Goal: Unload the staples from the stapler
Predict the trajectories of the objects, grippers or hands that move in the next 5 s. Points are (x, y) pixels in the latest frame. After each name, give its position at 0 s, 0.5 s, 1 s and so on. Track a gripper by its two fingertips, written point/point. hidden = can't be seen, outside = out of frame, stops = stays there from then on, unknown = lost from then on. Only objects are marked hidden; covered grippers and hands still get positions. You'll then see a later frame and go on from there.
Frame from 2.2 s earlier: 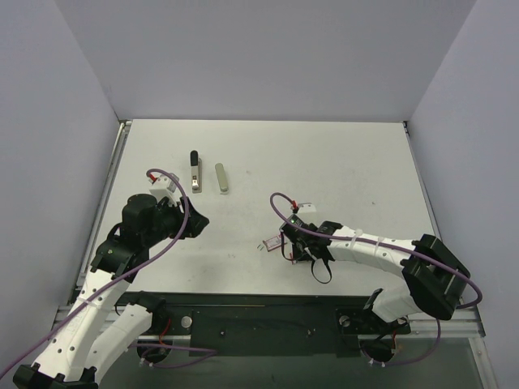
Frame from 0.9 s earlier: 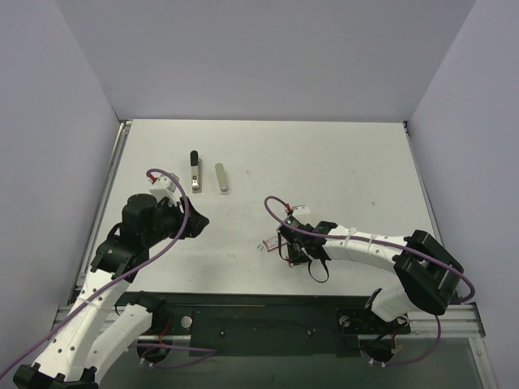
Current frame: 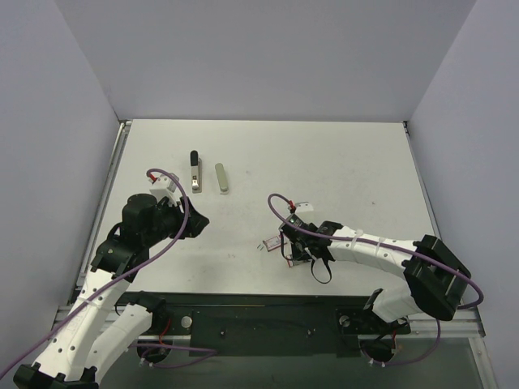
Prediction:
robot's right gripper: (298, 253)/(300, 253) (299, 254)/(301, 254) (299, 255)/(301, 254) (298, 255)/(300, 254) (298, 255)/(300, 254) (299, 256)/(301, 255) (297, 256)/(301, 255) (295, 256)/(299, 256) (295, 257)/(300, 256) (282, 247)/(290, 246) (260, 253)/(275, 251)

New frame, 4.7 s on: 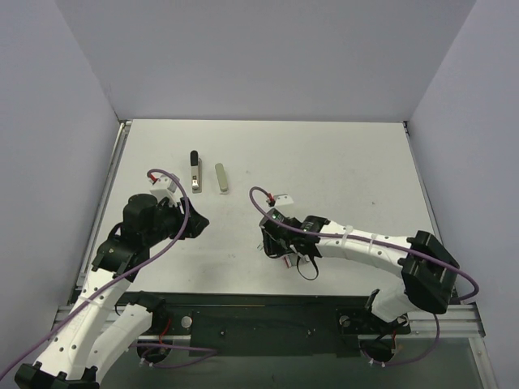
robot's right gripper: (271, 247)/(282, 245) (254, 254)/(269, 254) (248, 253)/(264, 254) (251, 245)/(267, 247) (248, 244)/(262, 246) (244, 243)/(257, 244) (247, 248)/(259, 247) (248, 248)/(259, 245) (248, 247)/(256, 244) stops

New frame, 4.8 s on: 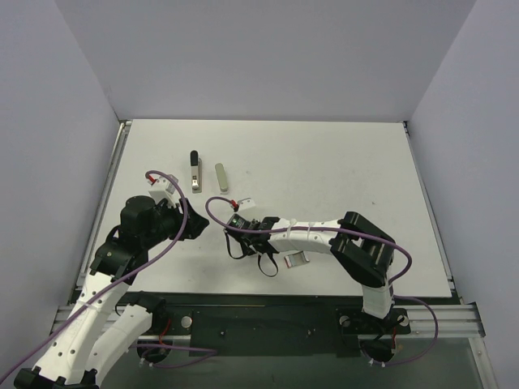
robot's left gripper: (194, 220)/(208, 220) (194, 220)/(208, 220) (193, 219)/(207, 220) (192, 219)/(206, 219) (192, 219)/(206, 219) (192, 219)/(206, 219) (192, 219)/(206, 219) (192, 219)/(206, 219) (193, 219)/(206, 219) (199, 222)/(210, 223) (239, 239)/(239, 239)
robot's right gripper: (250, 247)/(254, 246) (260, 251)/(264, 250) (285, 252)/(289, 251) (299, 254)/(303, 253) (298, 255)/(302, 254) (296, 255)/(300, 254) (297, 256)/(300, 255) (295, 256)/(301, 255) (295, 252)/(304, 250) (303, 244)/(316, 244) (307, 246)/(319, 246)

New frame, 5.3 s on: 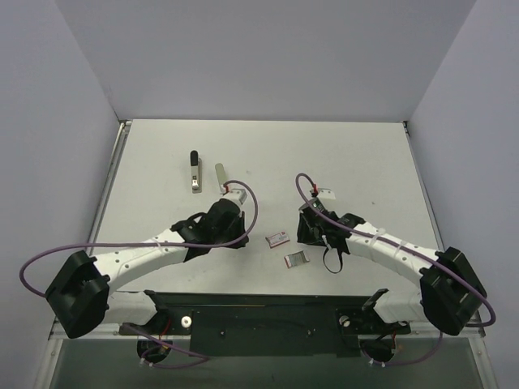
red and white staple box sleeve: (277, 239) (277, 239) (277, 239) (270, 250) (264, 260) stops
robot's left gripper: (247, 239)/(247, 239) (241, 247)/(241, 247) (236, 249)/(236, 249) (232, 251)/(232, 251) (228, 253)/(228, 253) (227, 259)/(227, 259) (231, 261)/(231, 261) (234, 261)/(234, 261) stops
robot's right gripper: (301, 237)/(313, 238) (285, 224)/(297, 226) (275, 229)/(288, 230) (265, 242)/(278, 242) (259, 250)/(272, 251) (292, 234)/(306, 235) (317, 246)/(326, 247) (311, 251)/(316, 252) (308, 254)/(314, 255) (303, 253)/(310, 255) (303, 254)/(309, 255)

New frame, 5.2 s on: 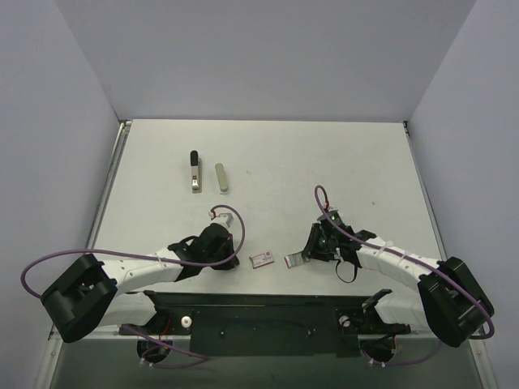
small inner tray of staples: (297, 259) (297, 259) (296, 259) (295, 256) (290, 254) (286, 254) (284, 256) (283, 258) (282, 261) (278, 264) (274, 265)
small silver staple strip: (298, 259) (298, 259) (297, 259) (296, 256) (291, 254) (287, 254) (285, 256) (284, 258) (282, 261) (279, 264) (277, 266)
robot's left gripper: (238, 262)/(238, 262) (239, 262)/(239, 262) (240, 262)/(240, 262) (242, 262)/(242, 262) (245, 262)/(245, 262) (247, 261)/(247, 261) stops
robot's right gripper: (303, 253)/(309, 255) (304, 256)/(309, 257) (304, 258)/(307, 259) (304, 256)/(307, 256) (299, 255)/(301, 255) (293, 253)/(295, 253) (291, 255)/(293, 255) (289, 259)/(291, 259) (291, 262)/(293, 262) stops

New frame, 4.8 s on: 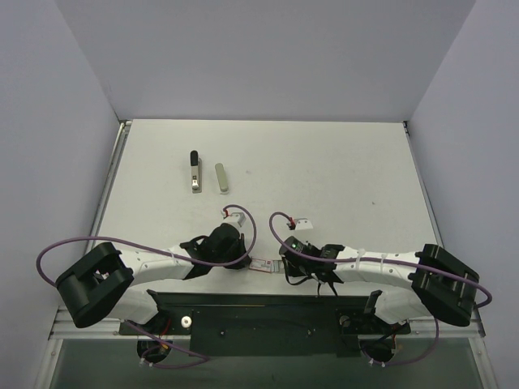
robot's right gripper: (289, 266)/(291, 266) (289, 264)/(291, 264) (284, 263)/(286, 262) (281, 263)/(285, 263) (283, 257)/(292, 256) (290, 259)/(303, 259) (277, 259)/(291, 261) (273, 259)/(288, 261) (267, 259)/(282, 261) (263, 259)/(276, 262) (262, 257)/(275, 261)

